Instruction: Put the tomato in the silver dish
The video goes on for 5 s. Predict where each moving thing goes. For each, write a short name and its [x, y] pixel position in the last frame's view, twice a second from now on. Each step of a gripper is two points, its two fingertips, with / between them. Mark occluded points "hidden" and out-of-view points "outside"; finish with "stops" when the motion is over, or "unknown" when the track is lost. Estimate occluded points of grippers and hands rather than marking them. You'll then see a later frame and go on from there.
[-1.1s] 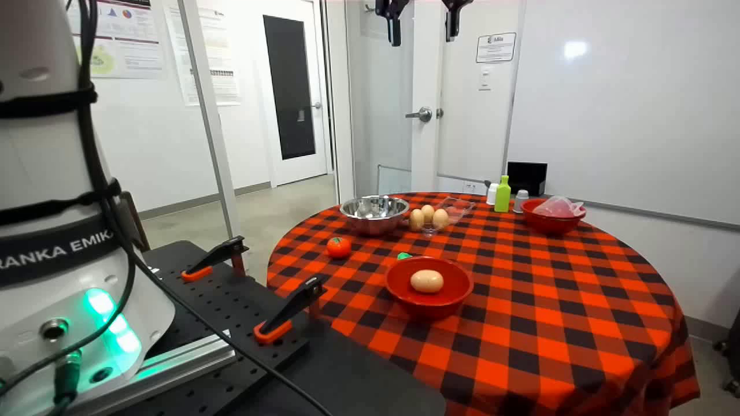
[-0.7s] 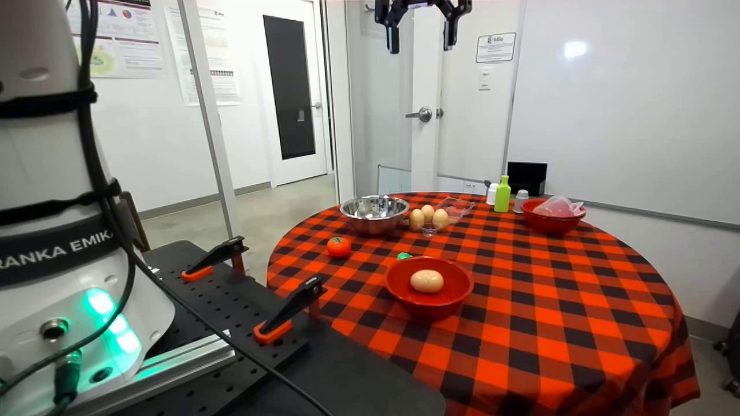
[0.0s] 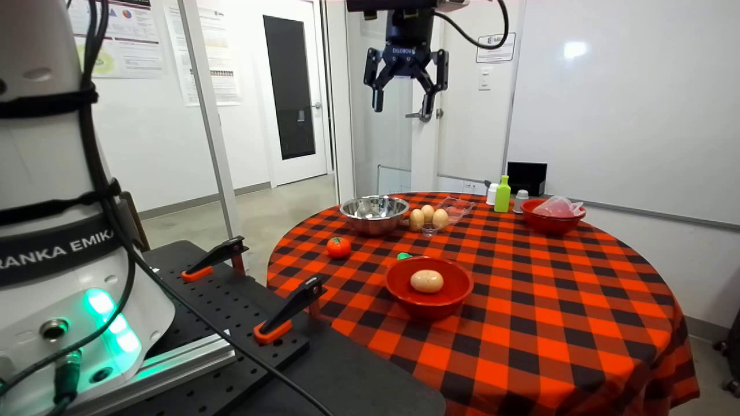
red tomato: [339, 247] [339, 247] [339, 247] [339, 247] [339, 247] [339, 247] [339, 247] [340, 247] [342, 246] [355, 230] [361, 206]
gripper: [427, 117]/[383, 113] [390, 162]/[351, 156] [369, 195]/[333, 188] [364, 219]/[331, 210] [358, 234]/[326, 225] [356, 242]/[324, 236] [357, 247]/[325, 241] [354, 253]/[329, 248] [355, 252]/[333, 248] [367, 234]/[346, 230] [373, 211]/[352, 208]

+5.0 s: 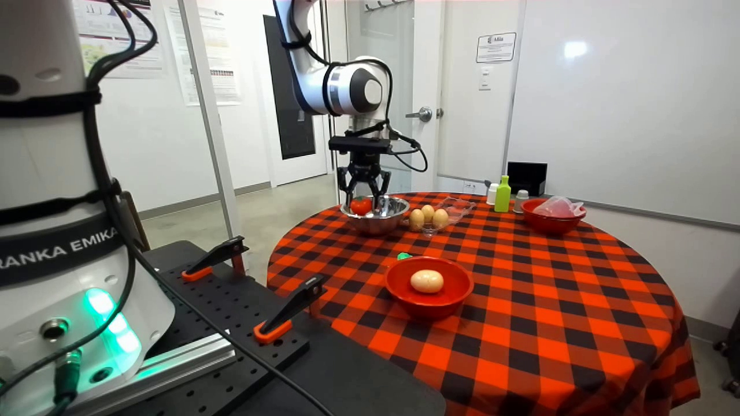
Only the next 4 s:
red tomato: [361, 206] [366, 201] [371, 202] [375, 211] [378, 216] hidden hidden hidden hidden
gripper: [373, 211]/[352, 208] [376, 198]/[356, 197] [384, 206]/[364, 205] [393, 216]/[374, 216] [392, 224]/[374, 223] [396, 222]/[369, 221] [395, 208]/[368, 207] [395, 189]/[367, 189] [393, 179]/[362, 176]

